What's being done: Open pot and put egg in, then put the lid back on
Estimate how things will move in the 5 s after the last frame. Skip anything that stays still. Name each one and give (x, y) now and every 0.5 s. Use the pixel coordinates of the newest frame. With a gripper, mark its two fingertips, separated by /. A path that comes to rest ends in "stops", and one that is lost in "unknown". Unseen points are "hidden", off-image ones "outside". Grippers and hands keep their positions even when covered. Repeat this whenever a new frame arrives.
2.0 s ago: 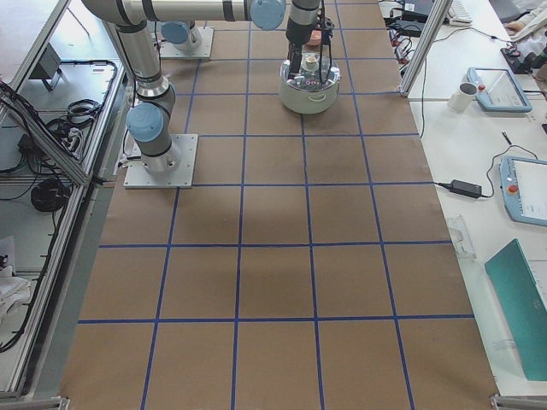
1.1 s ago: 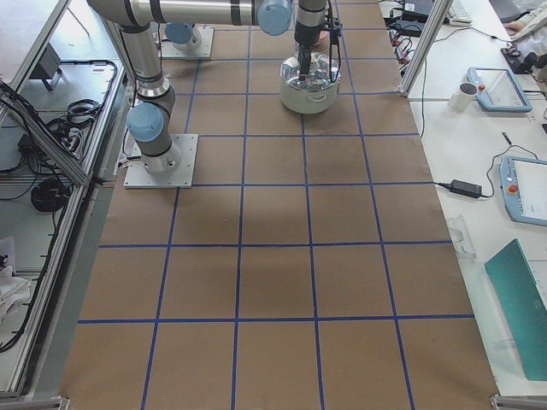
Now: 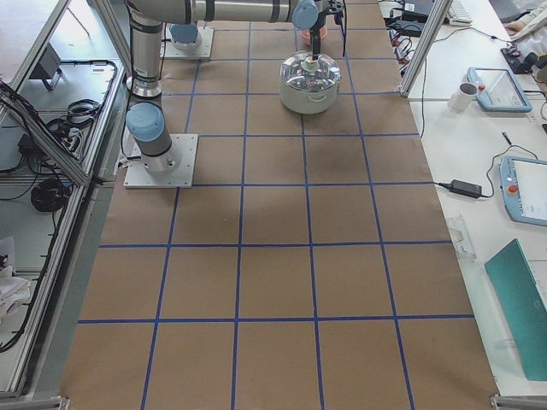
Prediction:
glass pot lid: (310, 71) (310, 71) (310, 70) (310, 70) (310, 69) (310, 69) (311, 70) (308, 79) (306, 82) stops
robot's left gripper: (313, 18)/(317, 27) (314, 22)/(318, 32) (312, 26)/(316, 35) (310, 29)/(313, 39) (310, 30)/(314, 39) (310, 31)/(313, 41) (309, 34)/(312, 42) (309, 37)/(311, 42) (311, 29)/(313, 34) (312, 17)/(313, 22) (309, 32)/(311, 37)
robot's right gripper: (313, 45)/(315, 60) (314, 55)/(316, 69) (313, 58)/(315, 71) (312, 58)/(314, 69) (311, 56)/(312, 64) (310, 49)/(312, 57) (314, 55)/(315, 65) (311, 65)/(311, 75) (309, 68)/(310, 78) stops

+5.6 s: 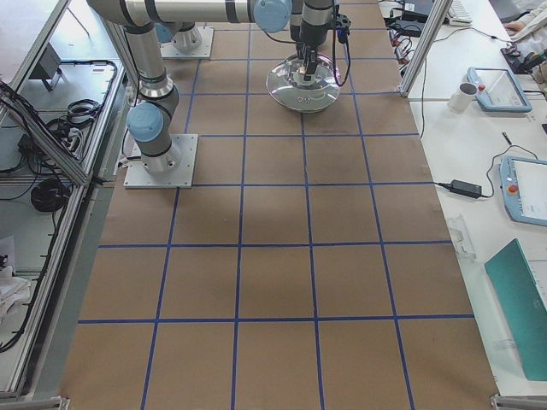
glass pot lid: (303, 85) (303, 85) (303, 85) (304, 78) (307, 67) (306, 63) (304, 64) (306, 66) stops
robot's left gripper: (302, 63)/(304, 69) (302, 60)/(304, 68) (303, 29)/(307, 38) outside outside stops
robot's right gripper: (307, 70)/(308, 80) (307, 70)/(308, 80) (307, 70)/(307, 80) (309, 62)/(310, 72) (312, 50)/(313, 58) (306, 49)/(307, 57) (306, 52)/(308, 60) (308, 55)/(310, 63) stops

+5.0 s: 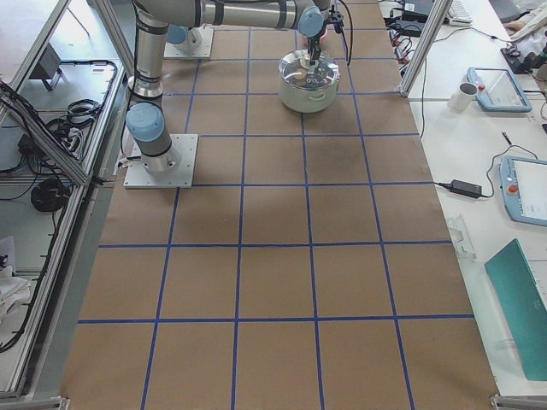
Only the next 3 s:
robot's right gripper: (311, 57)/(313, 65) (311, 58)/(313, 66) (313, 55)/(315, 65) (318, 48)/(321, 63) (318, 51)/(319, 67) (310, 58)/(309, 75) (307, 59)/(307, 76)

